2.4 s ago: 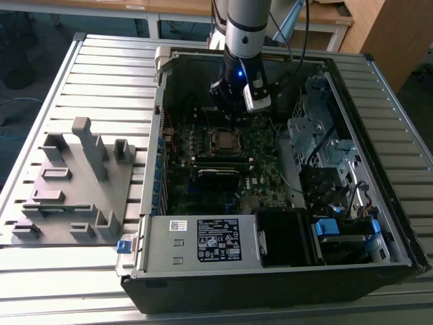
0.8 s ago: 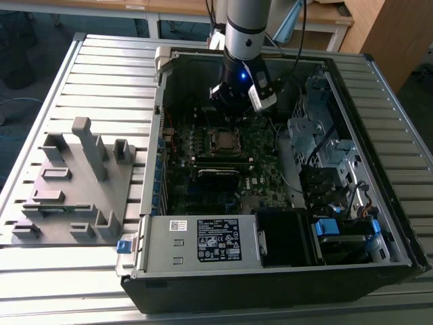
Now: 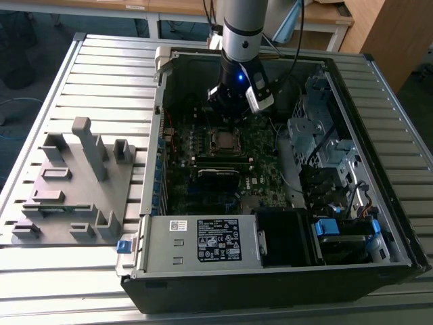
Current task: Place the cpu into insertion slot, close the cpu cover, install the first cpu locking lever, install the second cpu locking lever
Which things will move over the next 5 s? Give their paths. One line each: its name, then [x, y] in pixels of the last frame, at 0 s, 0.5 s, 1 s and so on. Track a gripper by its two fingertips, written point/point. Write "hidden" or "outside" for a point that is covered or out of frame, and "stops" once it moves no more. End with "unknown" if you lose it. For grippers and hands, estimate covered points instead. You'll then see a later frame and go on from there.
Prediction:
metal cpu locking lever: [236, 142] [236, 142] [236, 142] [236, 142] [235, 142] [231, 142] [229, 142] stops
black robot gripper: [229, 132]/[232, 131] [228, 132]/[232, 131] [228, 133]/[231, 131] [228, 133]/[231, 131] [226, 133]/[229, 132] [223, 133]/[226, 132] [221, 133]/[224, 132] [219, 134]/[222, 133] stops

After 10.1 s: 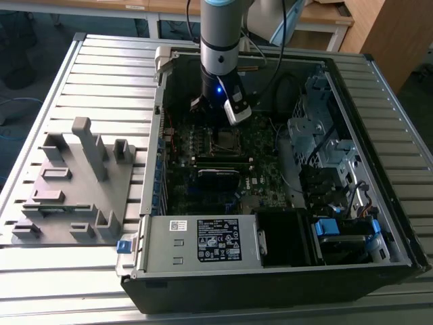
black robot gripper: [213, 144]/[216, 142] [213, 144]/[216, 143] [213, 145]/[216, 144] [213, 145]/[216, 144] [213, 145]/[216, 144] [213, 141]/[216, 140] [214, 139]/[217, 137] [216, 139]/[220, 137] [219, 139]/[222, 137] [222, 139]/[225, 137] [224, 139]/[227, 137]

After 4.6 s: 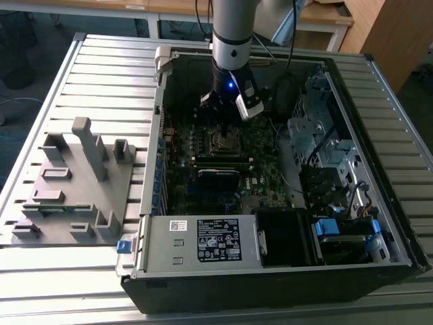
black robot gripper: [223, 139]/[226, 137] [224, 139]/[227, 137] [224, 138]/[227, 136] [224, 137]/[228, 135] [225, 137]/[228, 135] [225, 136]/[229, 135] [226, 135]/[229, 134] [226, 135]/[229, 133] [226, 133]/[229, 132] [226, 131]/[229, 129] [226, 129]/[229, 128]

